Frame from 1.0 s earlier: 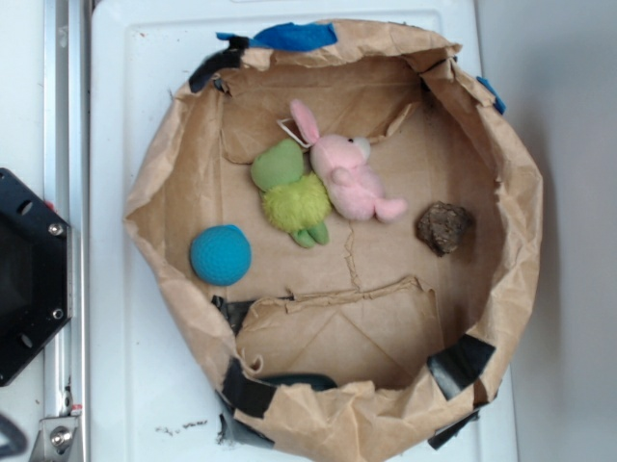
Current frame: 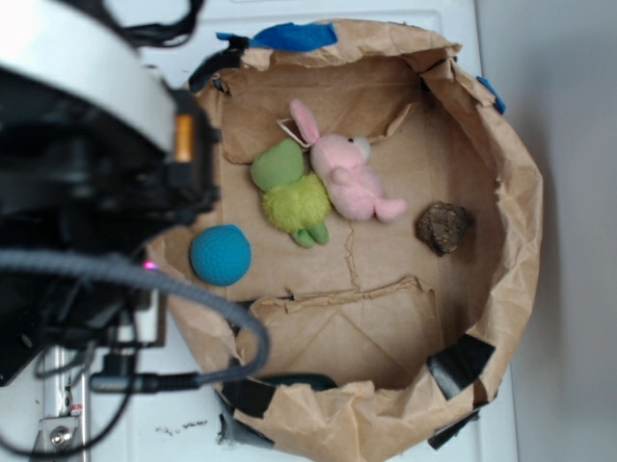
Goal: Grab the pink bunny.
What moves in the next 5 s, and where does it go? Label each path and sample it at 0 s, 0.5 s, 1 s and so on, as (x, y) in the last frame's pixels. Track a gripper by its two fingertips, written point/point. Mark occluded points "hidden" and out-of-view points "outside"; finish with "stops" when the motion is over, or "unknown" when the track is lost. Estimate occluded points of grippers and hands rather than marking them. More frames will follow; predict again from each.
pink plush bunny: (346, 171) (346, 171) (346, 171) (346, 171) (346, 171) (346, 171) (346, 171) (344, 170) (343, 168) (337, 167) (334, 162)
green plush toy: (290, 193) (290, 193) (290, 193) (290, 193) (290, 193) (290, 193) (290, 193) (288, 193) (286, 194) (281, 197) (275, 201)
robot's right gripper: (155, 163)/(148, 308) (311, 143)/(286, 270) (397, 158)/(366, 262) (389, 174)/(354, 264) (378, 178)/(346, 264) (382, 174)/(363, 262) (382, 163)/(365, 247) (385, 159)/(371, 241) (383, 157)/(371, 234) (378, 174)/(369, 226) (381, 175)/(372, 225)

